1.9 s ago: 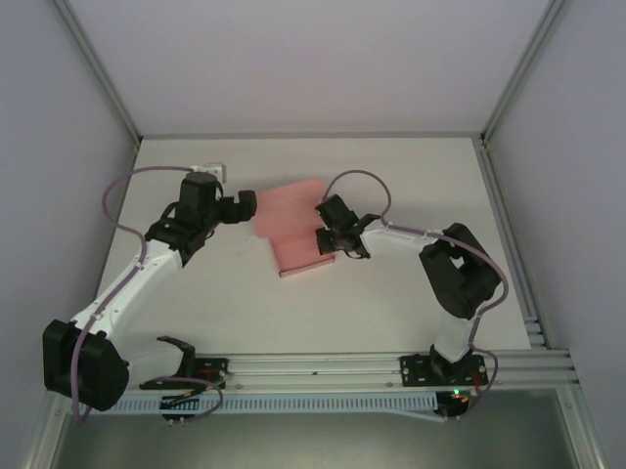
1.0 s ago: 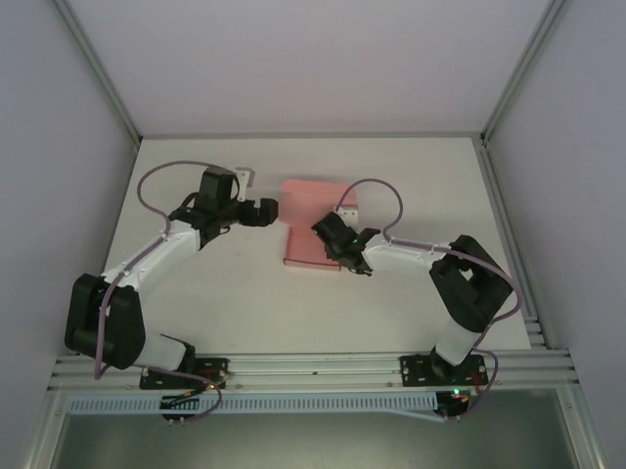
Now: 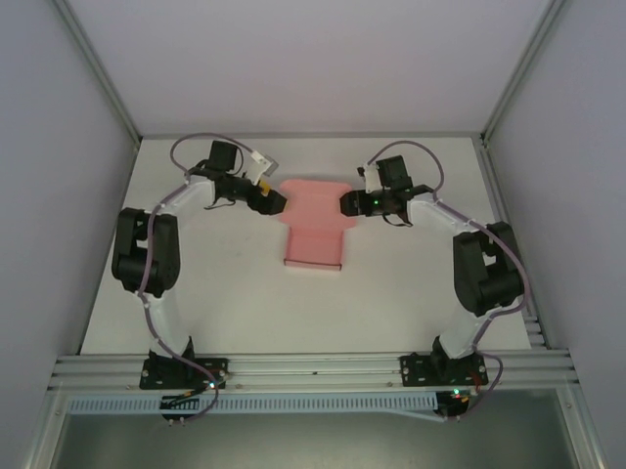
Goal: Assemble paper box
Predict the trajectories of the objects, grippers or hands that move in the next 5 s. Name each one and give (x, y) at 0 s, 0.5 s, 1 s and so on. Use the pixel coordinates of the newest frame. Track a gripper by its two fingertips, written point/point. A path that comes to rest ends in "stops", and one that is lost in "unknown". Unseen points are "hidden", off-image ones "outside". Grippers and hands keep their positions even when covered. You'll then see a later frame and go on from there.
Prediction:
pink paper box: (316, 223) (316, 223) (314, 220) (315, 218) (315, 217) (316, 215) (314, 224) (312, 233) (315, 238) (320, 244) (324, 248)
robot's left gripper: (272, 188)/(289, 201) (285, 197)/(291, 202) (292, 198)/(292, 198) (291, 189)/(291, 189) (291, 182)/(291, 182) (293, 196)/(293, 196) (290, 215)/(291, 215) (289, 219)/(290, 219) (290, 224)/(292, 224) (294, 230)/(297, 230) (297, 230)/(300, 230)
robot's right gripper: (342, 202)/(360, 200) (338, 205)/(352, 202) (344, 204)/(344, 203) (342, 196)/(342, 195) (339, 189)/(340, 189) (340, 200)/(340, 200) (338, 219)/(339, 219) (337, 224)/(338, 224) (334, 230)/(341, 230) (325, 251)/(359, 244) (349, 233)/(384, 231)

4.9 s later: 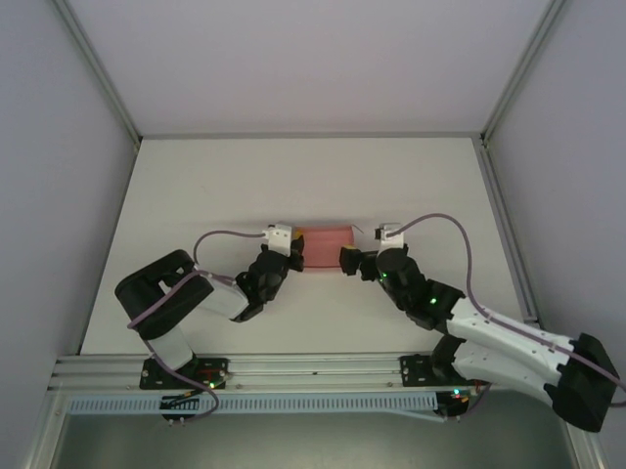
pink paper box: (324, 248) (324, 249) (325, 249) (326, 249) (326, 249) (327, 249) (321, 249) (317, 249) (318, 246) (320, 242) (327, 231)
robot's left gripper: (296, 230)/(299, 230) (297, 230)/(303, 231) (284, 230)/(318, 242) (284, 223)/(317, 230) (293, 237)/(314, 236) (304, 235)/(312, 234) (299, 236)/(303, 235) (295, 237)/(298, 235) (291, 234)/(294, 232) (289, 224)/(296, 221) (275, 199)/(298, 206)
robot's right gripper: (346, 244)/(381, 241) (350, 194)/(384, 200) (343, 234)/(374, 240) (341, 242)/(368, 248) (344, 243)/(360, 247) (348, 243)/(353, 244) (344, 232)/(363, 241) (335, 242)/(350, 254) (329, 236)/(333, 242) (333, 232)/(338, 237) (341, 228)/(347, 233)

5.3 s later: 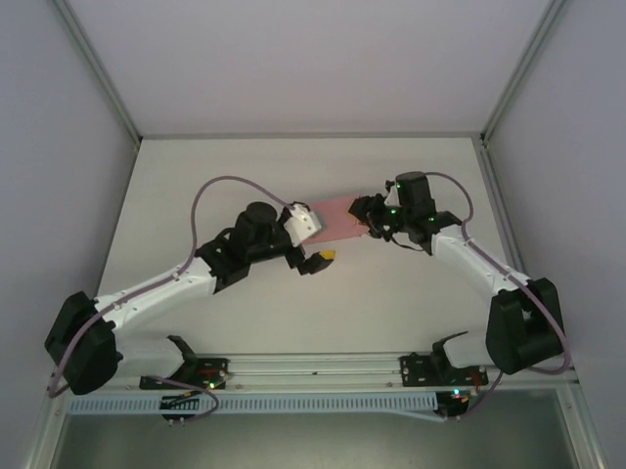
pink paper box: (335, 219) (338, 228) (338, 227) (336, 231) (324, 253) (318, 261) stops
robot's left gripper: (314, 212)/(333, 247) (310, 212)/(327, 246) (317, 215)/(327, 237) (320, 225)/(327, 242) (309, 247)/(312, 263) (308, 254)/(310, 269) (309, 254)/(311, 269) (308, 252)/(311, 269) (308, 251)/(312, 267) stops
robot's right gripper: (348, 210)/(355, 218) (352, 219)/(357, 230) (351, 216)/(355, 228) (356, 207)/(367, 229) (400, 191)/(429, 199) (352, 230)/(373, 225) (340, 239)/(352, 230) (346, 238)/(347, 237) (346, 238)/(346, 238) (350, 241)/(350, 241) (349, 243)/(349, 243)

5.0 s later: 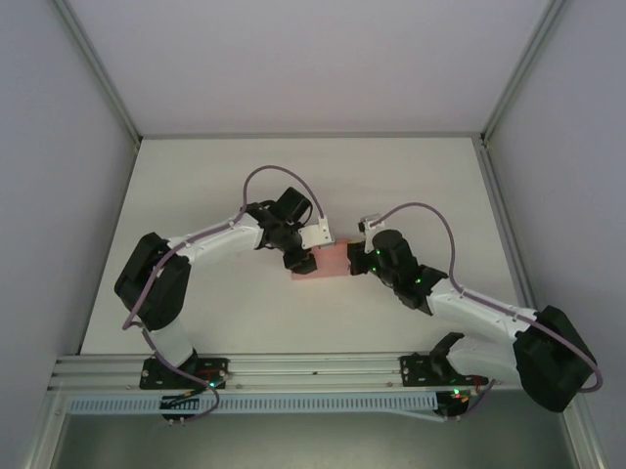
pink paper box: (321, 260) (322, 258) (324, 257) (321, 256) (320, 256) (319, 256) (319, 256) (319, 256) (321, 257) (322, 265) (321, 274)
robot's left gripper: (310, 247)/(315, 264) (311, 235)/(322, 262) (306, 220)/(324, 250) (281, 199)/(309, 223) (271, 225)/(291, 236) (284, 238)/(289, 241) (289, 239)/(289, 239) (292, 238)/(292, 238) (297, 237)/(297, 237) (298, 250)/(298, 250) (293, 258)/(293, 258)
robot's right gripper: (349, 242)/(349, 242) (354, 244)/(354, 244) (355, 242)/(355, 242) (350, 238)/(350, 238) (347, 236)/(347, 236) (347, 237)/(347, 237) (347, 241)/(347, 241) (348, 246)/(348, 246) (351, 247)/(351, 247) (352, 252)/(355, 252) (339, 266)/(363, 262)

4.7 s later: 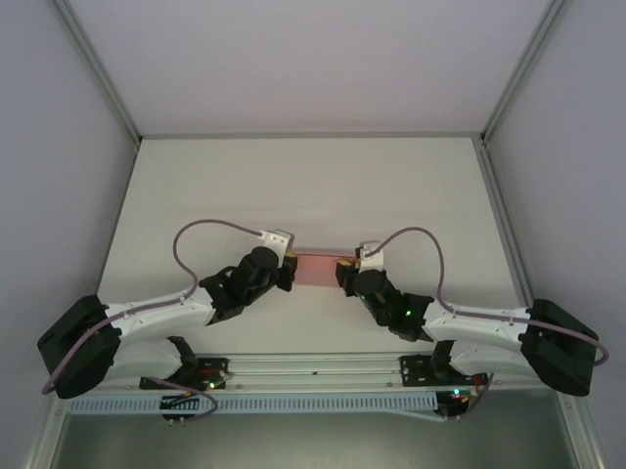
pink paper box: (321, 269) (321, 277) (322, 280) (323, 283) (315, 282) (314, 281) (314, 281) (314, 281) stops
robot's left gripper: (295, 255)/(295, 255) (294, 259)/(294, 259) (295, 260)/(295, 260) (289, 265)/(296, 267) (273, 265)/(304, 279) (258, 247)/(291, 250) (271, 264)/(291, 263) (278, 268)/(289, 267) (285, 263)/(285, 263) (286, 261)/(292, 261) (275, 254)/(300, 255)
robot's right gripper: (342, 258)/(356, 256) (337, 268)/(364, 263) (340, 258)/(369, 257) (354, 263)/(374, 267) (344, 266)/(364, 270) (343, 266)/(362, 269) (342, 266)/(361, 268) (340, 264)/(358, 266) (338, 264)/(351, 265) (341, 261)/(353, 262) (340, 261)/(362, 261)

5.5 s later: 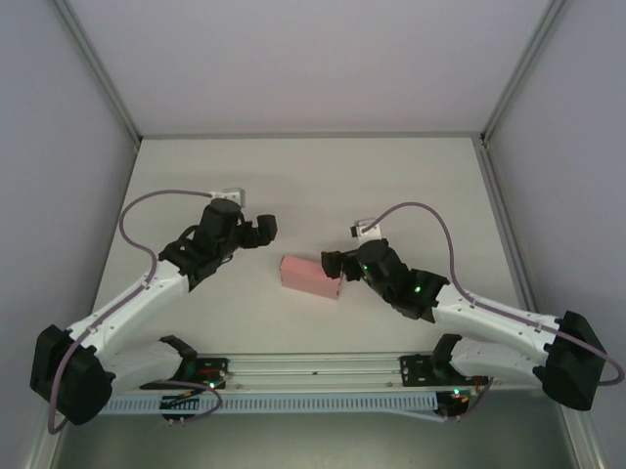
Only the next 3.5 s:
pink paper box: (312, 277) hidden hidden hidden hidden (321, 242) stops
robot's left gripper: (233, 220)/(268, 217) (210, 217)/(246, 210) (208, 216)/(245, 210) (207, 215)/(244, 209) (204, 215)/(241, 209) (204, 216)/(241, 209) (197, 210)/(233, 203) (163, 226)/(198, 217)
robot's right gripper: (327, 249)/(361, 241) (300, 279)/(315, 246) (307, 278)/(311, 263) (318, 238)/(321, 223) (316, 246)/(315, 229) (316, 263)/(317, 229) (354, 200)/(392, 177) (417, 231)/(453, 233)

